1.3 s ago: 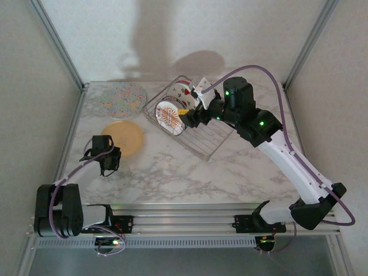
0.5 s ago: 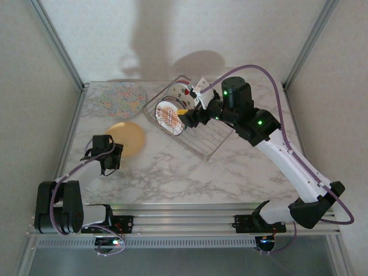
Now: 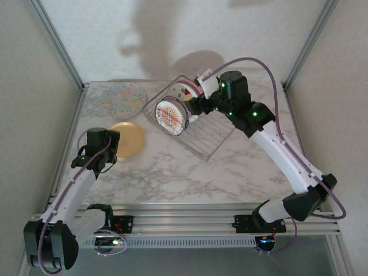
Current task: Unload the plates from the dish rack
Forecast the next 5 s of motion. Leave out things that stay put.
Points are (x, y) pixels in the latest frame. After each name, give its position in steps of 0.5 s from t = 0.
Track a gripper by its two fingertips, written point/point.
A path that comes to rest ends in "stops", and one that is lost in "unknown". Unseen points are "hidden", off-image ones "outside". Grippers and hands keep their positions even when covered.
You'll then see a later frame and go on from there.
pink plate: (187, 99) (187, 99) (187, 99) (187, 99) (187, 99) (187, 98) (187, 97) (187, 96) (187, 94) (188, 86) (189, 76)
robot's left gripper: (113, 151)/(116, 136) (141, 101)/(150, 88) (165, 91)/(179, 85) stops
robot's right gripper: (187, 99)/(203, 85) (201, 92)/(215, 85) (201, 93)/(211, 87) (201, 94)/(209, 89) (199, 94)/(207, 89) (198, 92)/(205, 88) (198, 91)/(204, 87) (198, 89)/(200, 88) (198, 86)/(199, 86) (200, 78)/(201, 78) (207, 67)/(207, 66)

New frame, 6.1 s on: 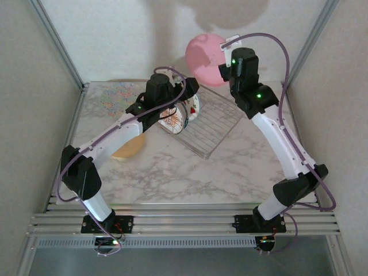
pink plate: (209, 60) (210, 67) (212, 67) (212, 67) (190, 70) (160, 95) (130, 125) (127, 130) (124, 134) (123, 137) (123, 138)
robot's left gripper: (186, 87)/(197, 82) (193, 84)/(200, 80) (193, 82)/(197, 80) (194, 80)/(195, 80) (174, 87)/(175, 86) (133, 109)/(133, 108) (123, 144)/(124, 143) (118, 152)/(119, 151) (118, 154)/(118, 152) stops
robot's right gripper: (234, 56)/(235, 55) (235, 65)/(236, 65) (236, 66)/(237, 66) (237, 67)/(241, 67) (225, 65)/(242, 63) (201, 85)/(214, 76) (186, 103)/(196, 90) (185, 112)/(193, 97) stops

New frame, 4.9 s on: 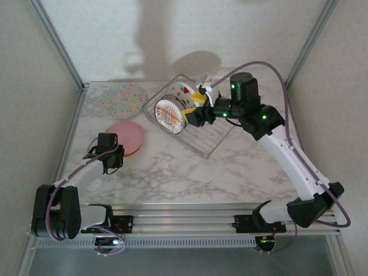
white watermelon-pattern plate: (183, 101) (183, 101) (183, 101) (183, 101) (183, 101) (183, 101) (183, 101) (186, 95) (200, 82) (206, 77) (212, 73)
robot's left gripper: (120, 155)/(121, 152) (119, 156)/(120, 148) (117, 145)/(117, 134) (133, 105)/(138, 95) (150, 95)/(157, 88) (150, 95)/(157, 88) (150, 96)/(157, 89) (150, 96)/(158, 90) (158, 95)/(166, 89) (183, 90)/(190, 84) (197, 87)/(202, 80)
robot's right gripper: (183, 113)/(191, 99) (186, 103)/(198, 92) (192, 94)/(204, 88) (191, 93)/(201, 89) (188, 100)/(196, 97) (188, 100)/(192, 99) (190, 99)/(193, 98) (195, 91)/(197, 90) (211, 79)/(213, 78) (231, 72)/(233, 73) (231, 75)/(232, 77)

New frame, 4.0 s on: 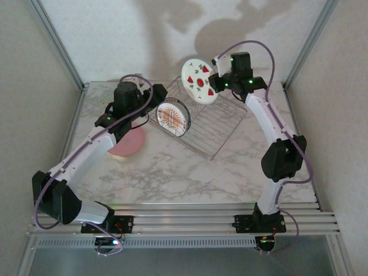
white watermelon-pattern plate: (200, 82) (206, 77) (212, 73) (211, 71) (177, 84) (144, 96) (132, 112) (126, 127) (122, 136) stops
robot's left gripper: (158, 95)/(165, 89) (183, 91)/(190, 84) (196, 88)/(202, 80) (202, 81)/(203, 80) (193, 86)/(193, 85) (137, 105)/(138, 103) (115, 138)/(115, 136) (116, 153)/(116, 151) (117, 149)/(117, 147) stops
robot's right gripper: (210, 79)/(213, 78) (231, 72)/(233, 73) (231, 75)/(233, 77) (229, 75)/(230, 77) (227, 75)/(232, 81) (210, 82)/(221, 78) (183, 111)/(193, 98) (182, 116)/(191, 102) stops

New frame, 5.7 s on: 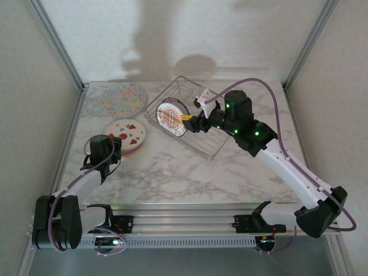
robot's left gripper: (119, 148)/(119, 140) (119, 150)/(119, 142) (118, 153)/(119, 143) (118, 154)/(119, 142) (119, 156)/(120, 143) (119, 158)/(120, 149) (120, 157)/(121, 153) (119, 157)/(120, 149) (130, 118)/(134, 108) (152, 103)/(159, 96) (163, 99)/(171, 94)
robot's right gripper: (182, 117)/(192, 103) (182, 116)/(192, 103) (182, 116)/(192, 102) (182, 116)/(192, 103) (182, 116)/(192, 103) (182, 116)/(192, 103) (181, 117)/(191, 103) (187, 113)/(199, 103) (191, 107)/(200, 103) (185, 106)/(192, 102) (184, 110)/(189, 107)

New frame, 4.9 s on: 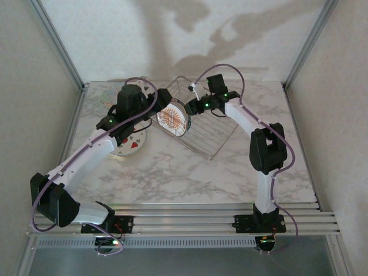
green-rimmed white plate: (175, 116) (175, 116) (176, 115) (185, 107) (198, 95) (211, 83) (211, 81) (210, 81) (210, 81) (175, 88) (132, 95)
robot's left gripper: (162, 99)/(170, 94) (164, 99)/(172, 94) (164, 100)/(172, 95) (165, 99)/(173, 94) (164, 97)/(173, 91) (177, 96)/(184, 91) (193, 97)/(199, 91) (199, 91)/(200, 90) (199, 89)/(200, 88) (184, 91)/(184, 90) (127, 107)/(127, 106)
robot's right gripper: (184, 109)/(190, 105) (183, 110)/(187, 107) (184, 108)/(185, 107) (186, 105)/(187, 104) (194, 98)/(195, 97) (221, 81)/(222, 81) (231, 77)/(231, 77) (226, 84)/(226, 84) (225, 81)/(229, 84) (224, 81)/(232, 83) (193, 103)/(203, 96)

